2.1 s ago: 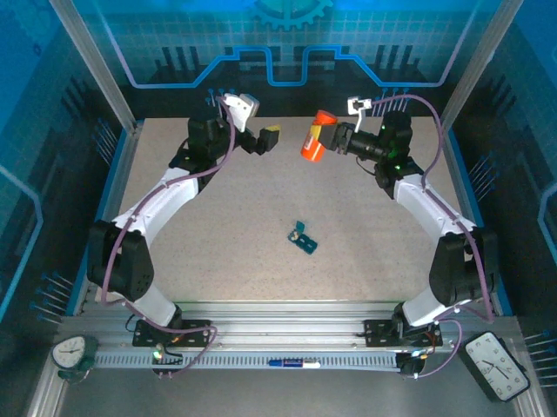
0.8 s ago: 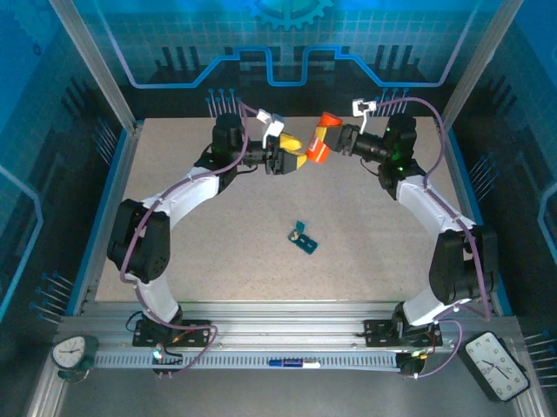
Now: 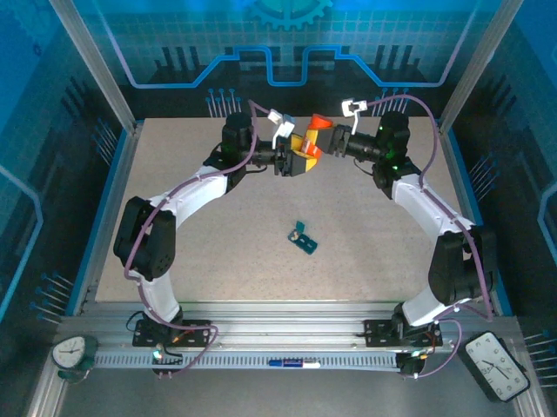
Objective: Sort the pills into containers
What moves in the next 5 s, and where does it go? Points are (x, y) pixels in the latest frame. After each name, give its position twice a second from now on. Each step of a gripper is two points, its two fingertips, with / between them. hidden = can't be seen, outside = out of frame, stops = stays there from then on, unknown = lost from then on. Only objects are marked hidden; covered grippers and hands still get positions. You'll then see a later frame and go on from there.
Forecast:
orange pill bottle: (315, 139) (314, 140) (315, 136) (314, 140) (311, 144) (312, 146) (312, 147) (312, 150) (312, 147) (311, 150) (311, 162)
robot's left gripper: (312, 149)/(315, 162) (313, 149)/(316, 158) (315, 147)/(317, 156) (315, 142)/(317, 154) (312, 148)/(315, 161) (313, 149)/(315, 162) (313, 150)/(316, 163) (314, 153)/(316, 165) (313, 151)/(316, 163) (311, 153)/(313, 165) (310, 169)/(311, 180)
robot's right gripper: (309, 134)/(313, 131) (306, 135)/(311, 133) (314, 140)/(321, 135) (342, 140)/(350, 136) (326, 116)/(339, 110) (307, 129)/(320, 121) (307, 132)/(315, 127) (305, 134)/(316, 130) (302, 132)/(318, 131) (334, 112)/(348, 105) (317, 146)/(330, 140)

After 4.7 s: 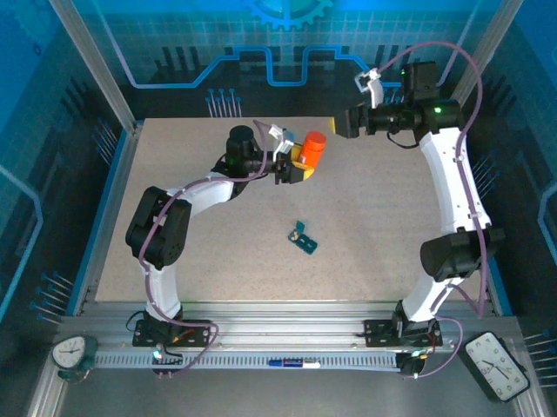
orange pill bottle: (310, 153) (312, 168) (312, 171) (312, 171) (309, 173) (310, 171) (314, 165) (315, 168) (314, 173) (312, 179) (311, 179)
robot's left gripper: (310, 158)/(312, 170) (310, 173)/(311, 185) (310, 176)/(310, 188) (309, 176)/(310, 188) (306, 176)/(309, 188) (305, 177)/(308, 188) (313, 168)/(314, 180) (312, 175)/(312, 186) (312, 176)/(312, 187) (308, 183)/(310, 194) (303, 185)/(307, 197)
robot's right gripper: (329, 124)/(342, 118) (314, 152)/(327, 146) (312, 161)/(326, 156) (314, 163)/(322, 160) (312, 163)/(321, 163) (308, 163)/(322, 165) (323, 150)/(337, 144) (316, 155)/(328, 147) (315, 159)/(322, 154) (314, 167)/(322, 166) (312, 170)/(320, 173)

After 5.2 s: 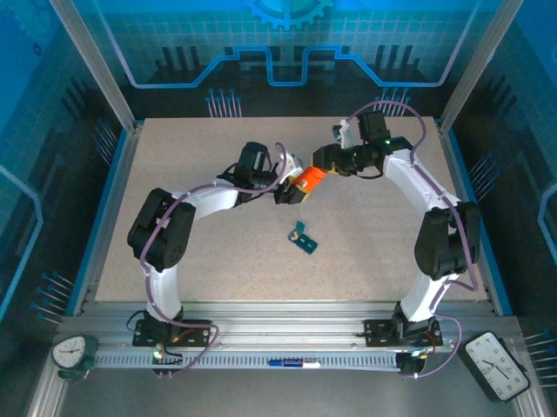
orange pill bottle: (311, 178) (314, 164) (313, 166) (312, 167) (311, 169) (312, 169) (310, 173) (310, 177) (314, 169) (316, 164) (316, 165)
robot's left gripper: (305, 181)/(309, 193) (310, 168)/(312, 180) (311, 170)/(311, 181) (309, 174)/(309, 185) (309, 174)/(309, 184) (309, 174)/(309, 184) (307, 175)/(308, 186) (304, 182)/(308, 193) (305, 173)/(309, 185) (313, 168)/(314, 180) (313, 171)/(312, 182)
robot's right gripper: (311, 164)/(322, 168) (325, 142)/(341, 144) (325, 151)/(338, 144) (318, 157)/(329, 149) (316, 157)/(327, 150) (317, 158)/(325, 153) (316, 160)/(322, 158) (315, 168)/(322, 170) (313, 156)/(323, 160) (327, 136)/(339, 138) (323, 153)/(335, 145)

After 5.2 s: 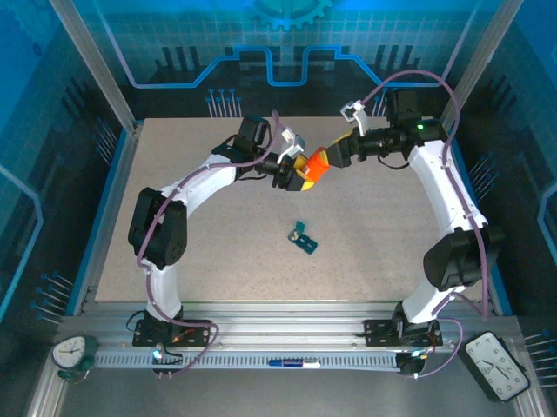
orange pill bottle: (315, 166) (315, 167) (314, 169) (311, 177) (310, 177) (311, 169) (312, 160) (311, 158) (310, 163) (310, 169) (309, 174)
robot's left gripper: (312, 172)/(312, 183) (312, 174)/(312, 184) (312, 175)/(311, 185) (305, 181)/(308, 192) (303, 175)/(308, 187) (308, 168)/(314, 181) (306, 163)/(310, 176) (310, 162)/(310, 174) (309, 168)/(310, 178) (309, 169)/(309, 180) (306, 175)/(309, 186)
robot's right gripper: (321, 155)/(334, 146) (318, 160)/(329, 152) (318, 161)/(324, 156) (314, 168)/(321, 169) (312, 164)/(321, 167) (307, 156)/(320, 161) (324, 143)/(336, 146) (328, 138)/(341, 128) (316, 152)/(327, 143) (315, 154)/(320, 149) (313, 161)/(320, 159)

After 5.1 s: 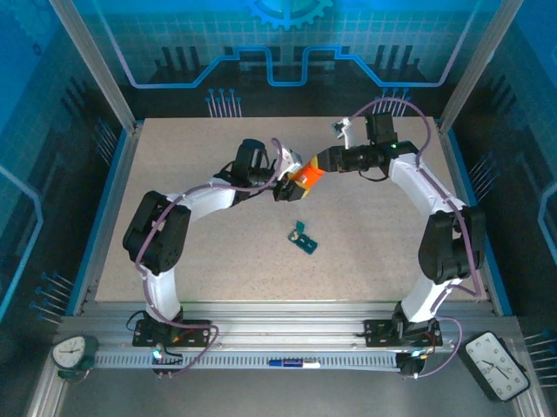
orange pill bottle: (309, 175) (309, 173) (314, 161) (312, 155) (312, 161) (311, 160) (310, 161) (308, 171) (310, 168) (312, 159) (311, 154)
robot's left gripper: (305, 177)/(309, 189) (302, 173)/(308, 185) (308, 161)/(313, 174) (309, 158)/(311, 170) (310, 166)/(310, 176) (311, 166)/(310, 176) (308, 166)/(308, 176) (302, 177)/(307, 188) (299, 171)/(307, 183) (307, 157)/(311, 168) (310, 159)/(311, 170)
robot's right gripper: (313, 164)/(320, 163) (312, 160)/(320, 162) (309, 138)/(323, 142) (324, 137)/(337, 131) (320, 144)/(331, 133) (316, 153)/(323, 146) (314, 152)/(319, 149) (311, 165)/(318, 167) (309, 159)/(317, 163) (324, 139)/(336, 140) (323, 134)/(335, 127)

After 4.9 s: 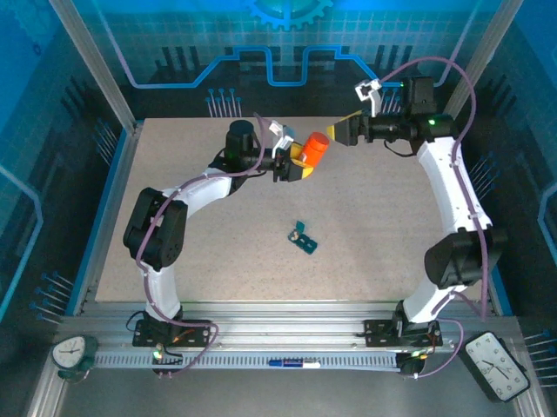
orange pill bottle: (312, 154) (311, 155) (311, 158) (310, 169) (309, 169) (310, 164) (312, 160) (313, 155) (316, 159) (332, 175) (339, 194)
robot's left gripper: (310, 158)/(311, 169) (310, 162)/(311, 172) (309, 162)/(310, 173) (306, 172)/(312, 183) (301, 169)/(309, 180) (310, 160)/(317, 172) (312, 155)/(315, 166) (313, 159)/(315, 170) (313, 161)/(315, 171) (301, 161)/(310, 182) (288, 152)/(303, 172)
robot's right gripper: (328, 131)/(339, 124) (315, 148)/(327, 142) (315, 149)/(321, 146) (315, 161)/(323, 162) (312, 158)/(320, 162) (317, 145)/(331, 152) (323, 140)/(339, 139) (310, 149)/(324, 146) (311, 151)/(319, 149) (330, 167)/(341, 167) (335, 187)/(348, 186)

